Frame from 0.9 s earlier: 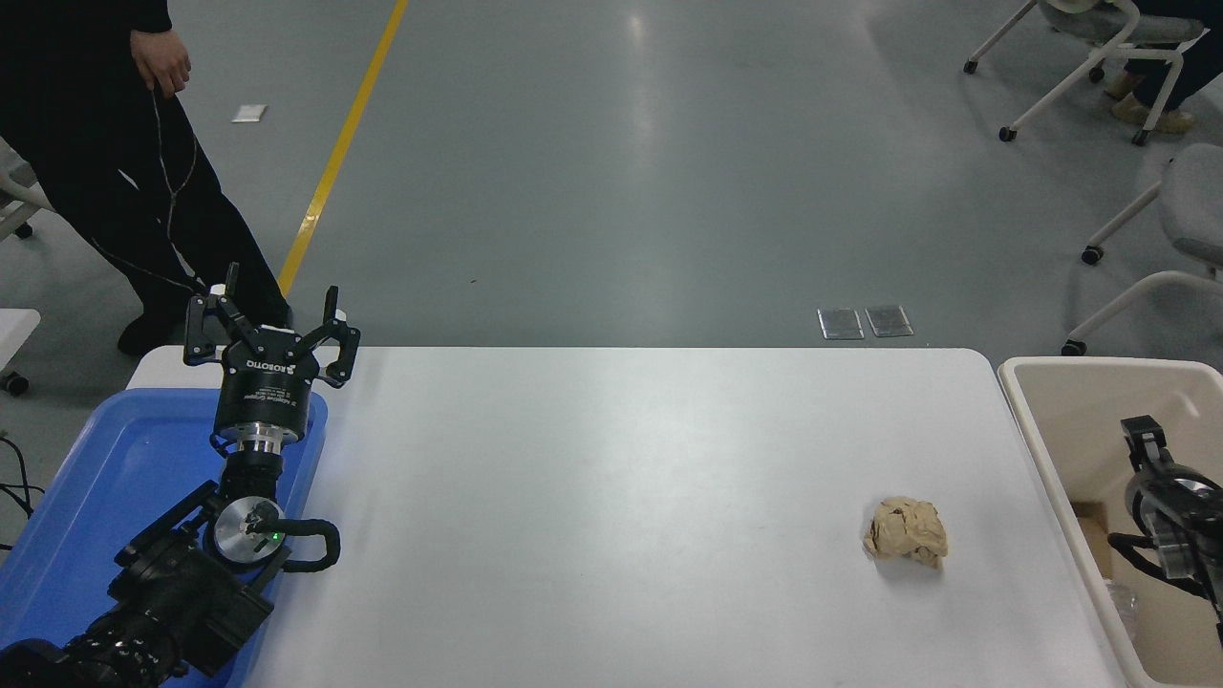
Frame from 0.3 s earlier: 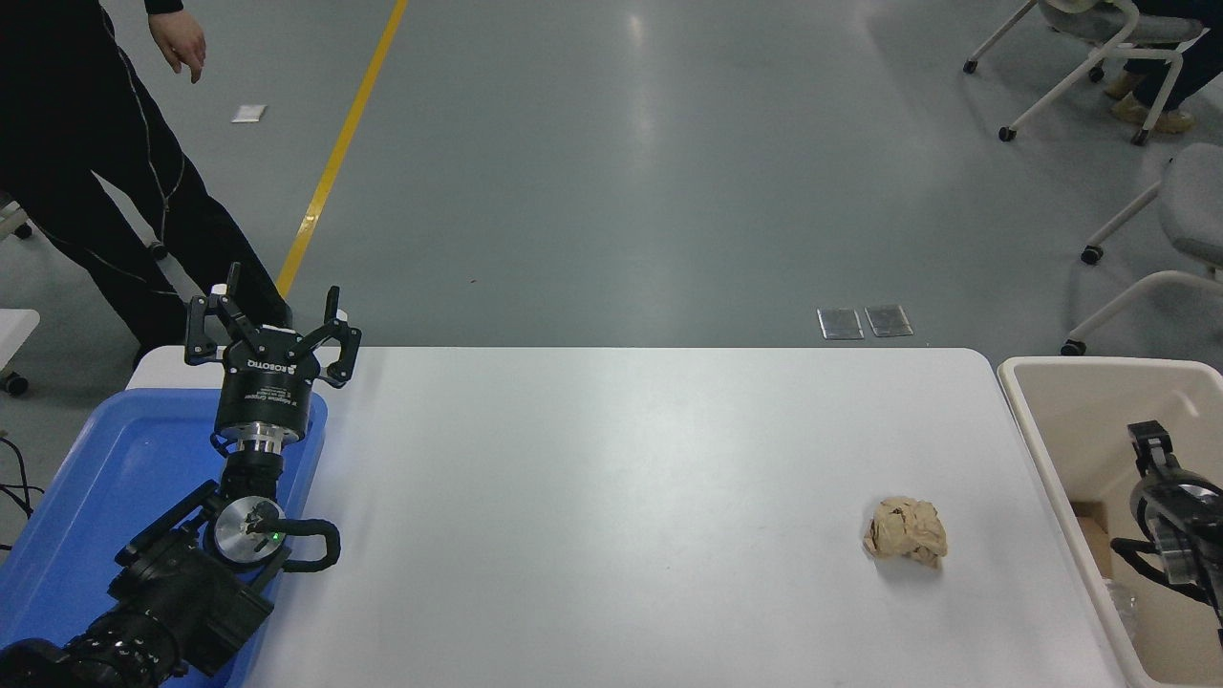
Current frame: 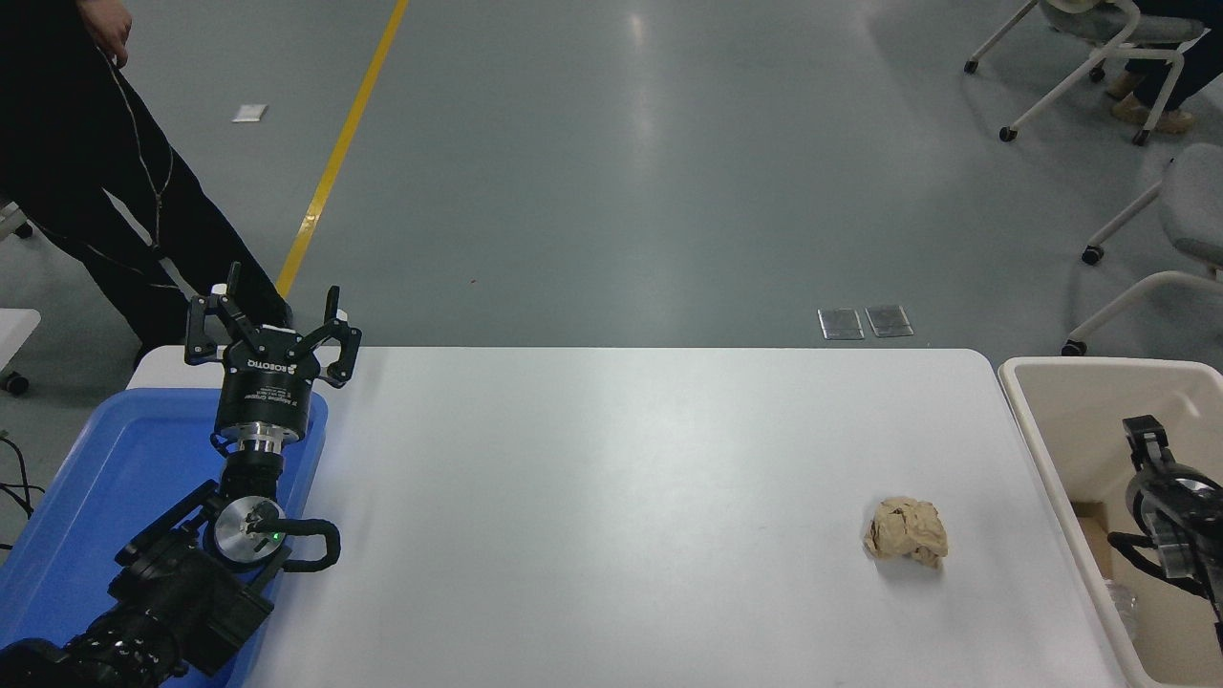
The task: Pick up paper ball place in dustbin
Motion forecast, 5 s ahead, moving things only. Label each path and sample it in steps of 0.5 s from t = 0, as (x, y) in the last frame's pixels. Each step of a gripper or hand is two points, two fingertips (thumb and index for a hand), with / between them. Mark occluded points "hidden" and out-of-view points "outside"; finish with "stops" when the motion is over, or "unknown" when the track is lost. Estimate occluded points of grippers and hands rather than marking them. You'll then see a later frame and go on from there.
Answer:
crumpled brown paper ball: (906, 531) (906, 531) (906, 531) (906, 531) (906, 531) (906, 531) (906, 531) (906, 531) (906, 531) (909, 531) (949, 499)
human hand: (109, 55)/(119, 69) (75, 33)/(98, 42) outside (61, 10)/(80, 11) outside outside outside outside outside outside outside
robot's right gripper: (1145, 440)/(1167, 514) (1142, 411)/(1174, 483) (1039, 336)/(1106, 388) (969, 354)/(1071, 389) (985, 257)/(1112, 286) (992, 348)/(1112, 380) (961, 459)/(1049, 508) (920, 505)/(988, 565) (902, 492)/(957, 556) (906, 536)/(906, 536) (942, 493)/(942, 493)

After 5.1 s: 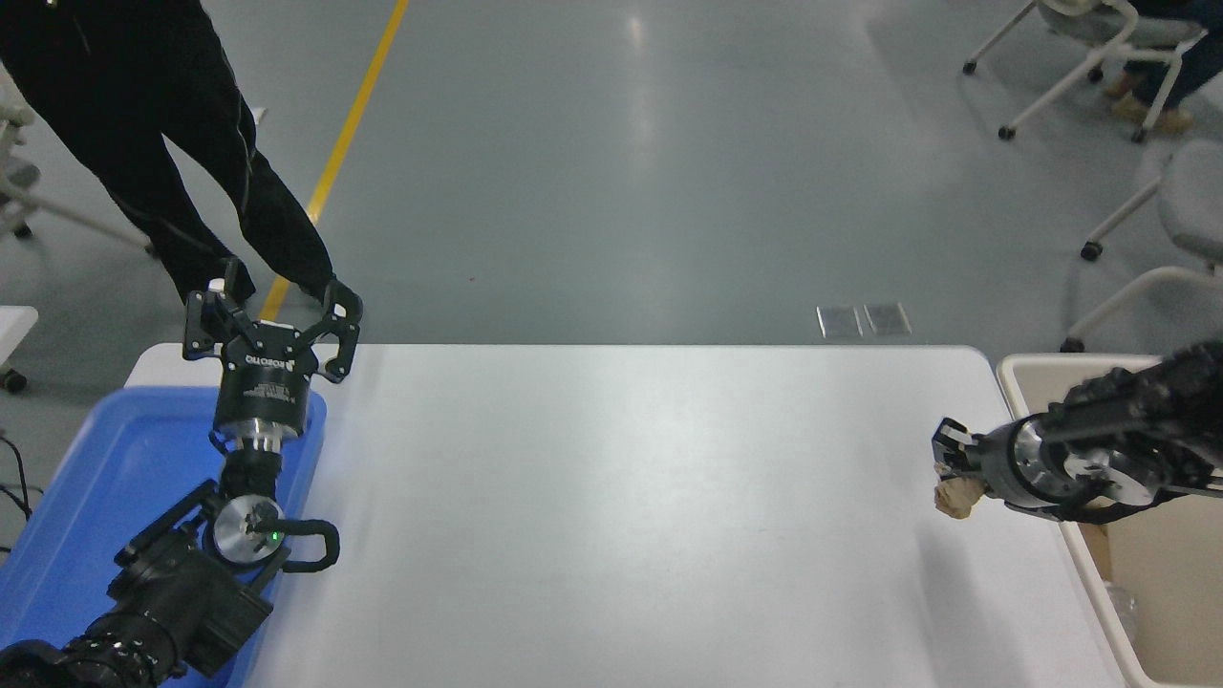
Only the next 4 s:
crumpled brown paper ball: (963, 487) (982, 361) (1008, 208) (1085, 252) (1193, 359) (1219, 482) (1212, 535) hidden hidden
robot's right gripper: (959, 476)/(959, 476) (973, 352)/(973, 352) (995, 205)/(995, 205) (1071, 248)/(1071, 248) (1200, 347)/(1200, 347) outside outside (1187, 421)/outside (1004, 340)/(1073, 390)

